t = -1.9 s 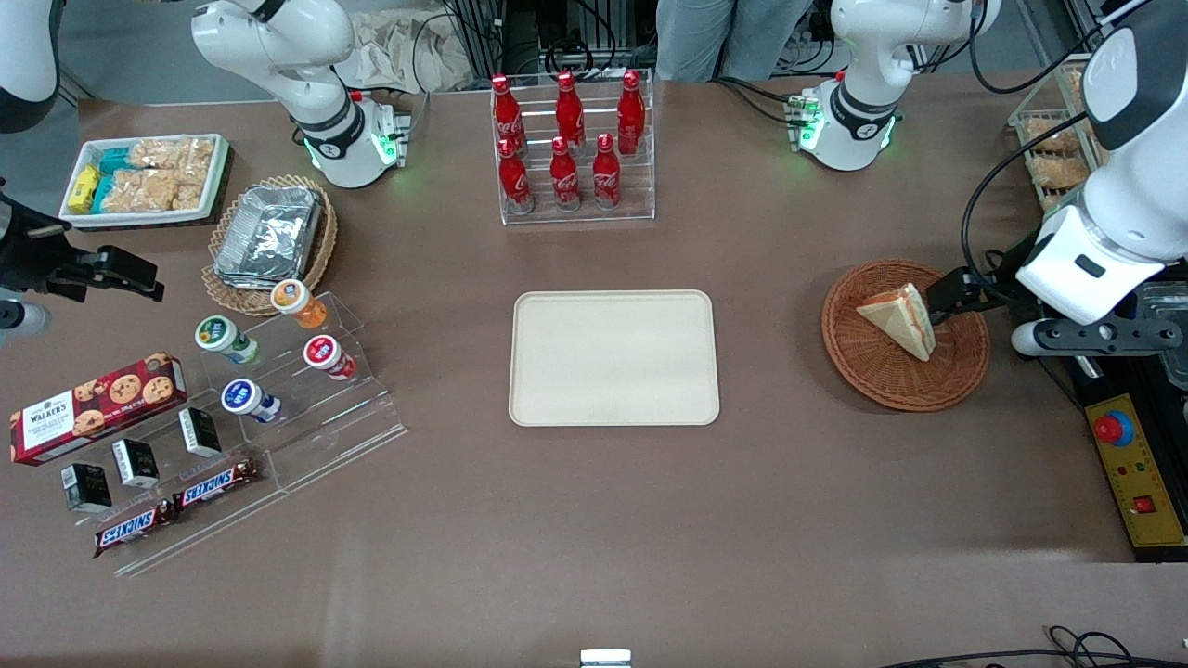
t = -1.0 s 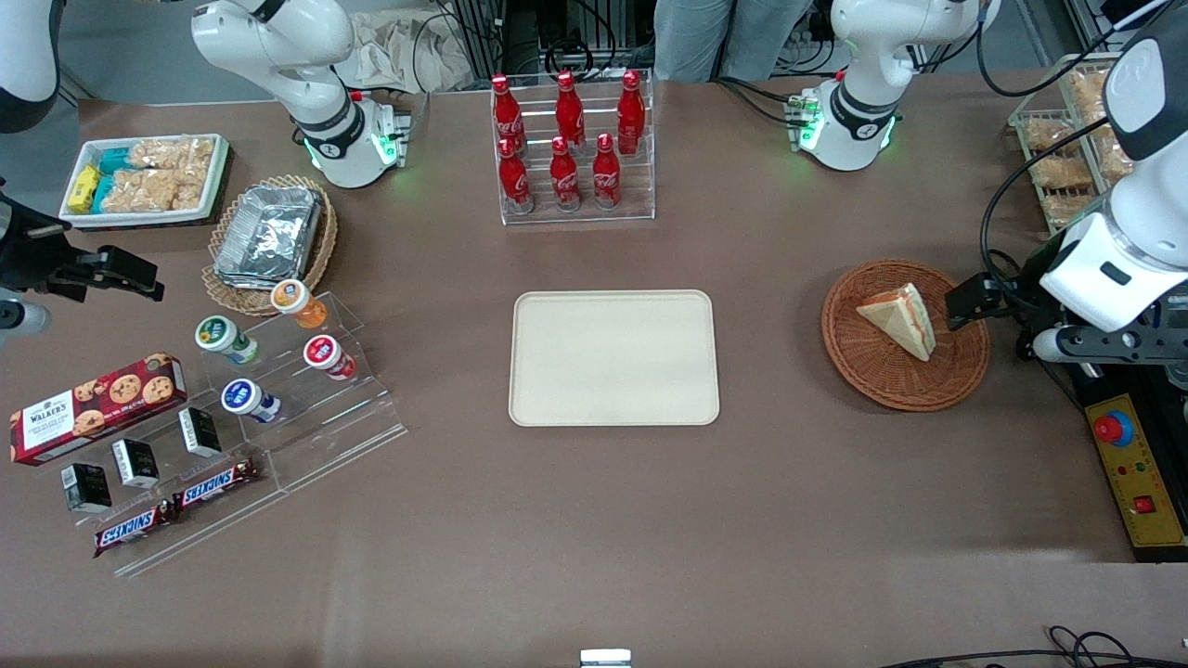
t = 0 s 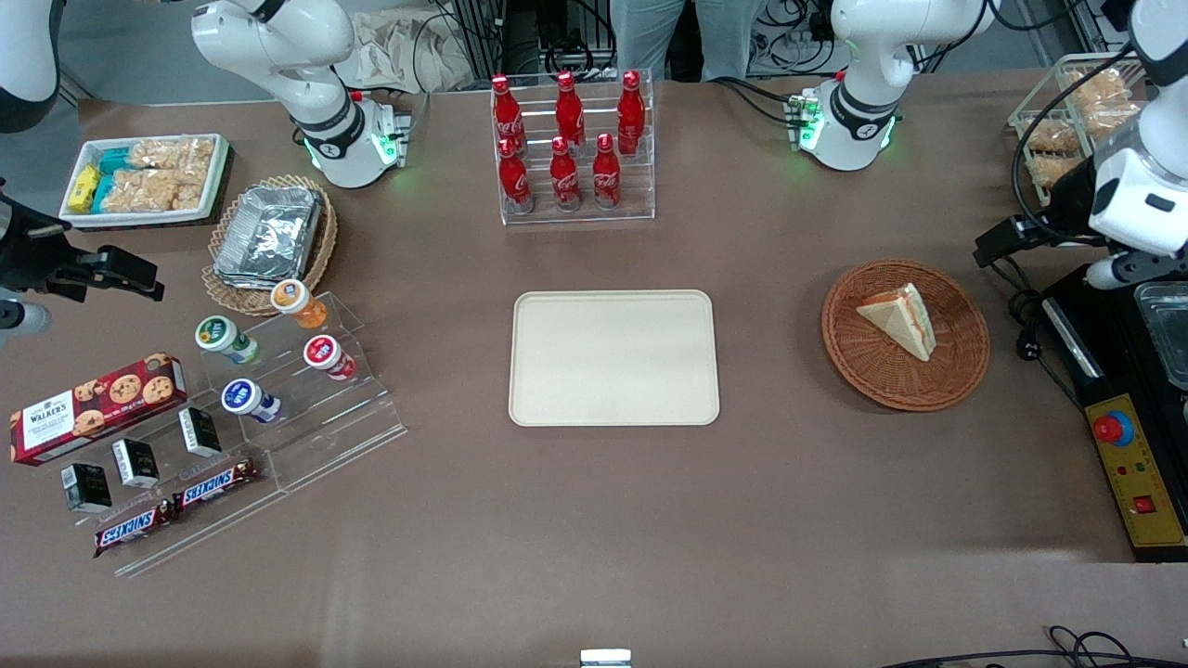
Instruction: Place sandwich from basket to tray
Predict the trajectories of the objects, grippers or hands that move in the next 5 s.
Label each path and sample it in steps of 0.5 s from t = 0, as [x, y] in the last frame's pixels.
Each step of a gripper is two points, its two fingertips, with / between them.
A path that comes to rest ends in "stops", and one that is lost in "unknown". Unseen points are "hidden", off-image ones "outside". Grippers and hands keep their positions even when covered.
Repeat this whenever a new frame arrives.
gripper: [980, 262]/[1043, 242] [952, 254]/[1003, 225] [936, 265]/[981, 235] [915, 280]/[956, 251] [916, 288]/[952, 259] [906, 303]/[939, 274] [896, 315]/[927, 285] [888, 321]/[918, 290] [887, 319]/[906, 300] [891, 317]/[902, 306] [904, 303]/[911, 296]

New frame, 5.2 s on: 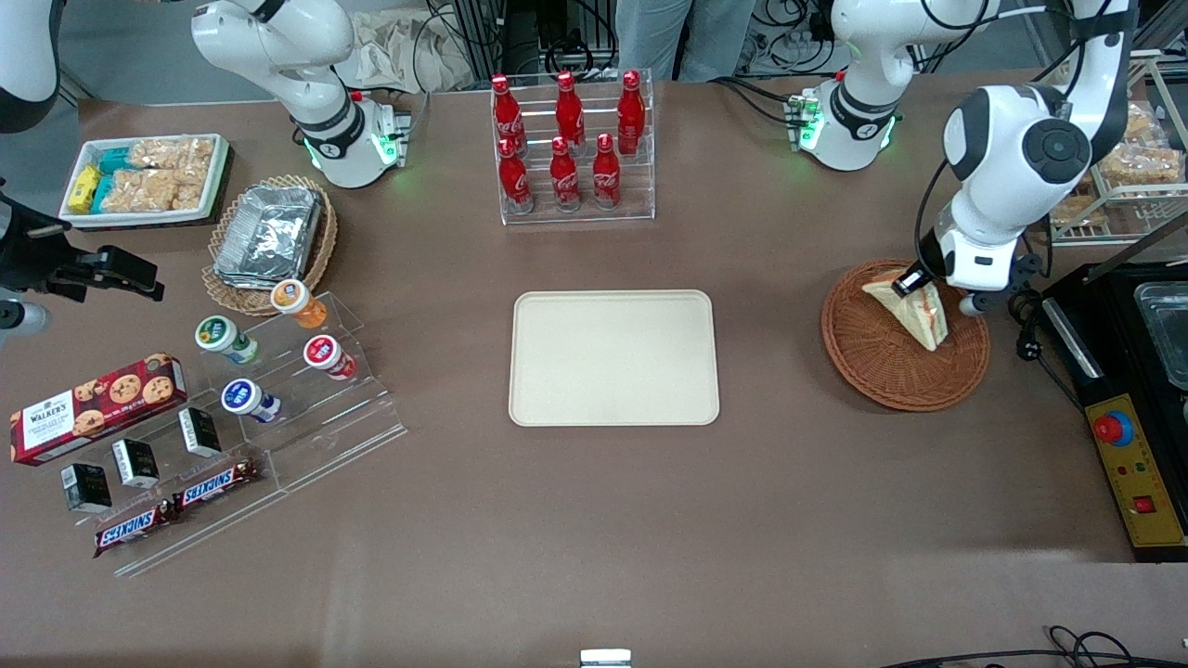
triangular sandwich: [911, 308] [893, 306] [818, 310] [757, 321] [724, 336] [707, 348] [694, 351] stops
gripper: [902, 294]/[911, 287] [888, 286]/[899, 280] [811, 287]/[823, 284] [746, 297]/[759, 296] [712, 306]/[724, 306] [702, 323]/[714, 324] [684, 329]/[695, 329] [686, 332]/[697, 333] [680, 334]/[703, 335] [667, 332]/[715, 334] [668, 344]/[717, 342]

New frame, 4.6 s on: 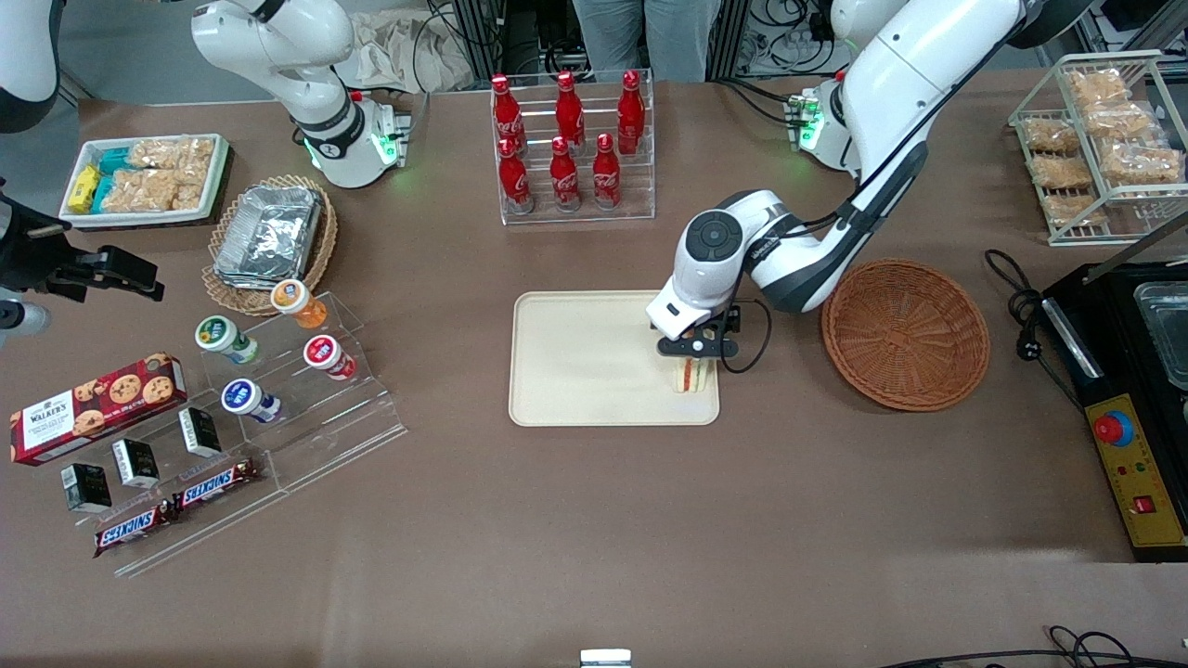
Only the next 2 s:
gripper: [667, 333]/[715, 335] [669, 345]/[721, 343] [699, 345]/[756, 338] [805, 360]/[867, 354] [909, 328]/[974, 320]

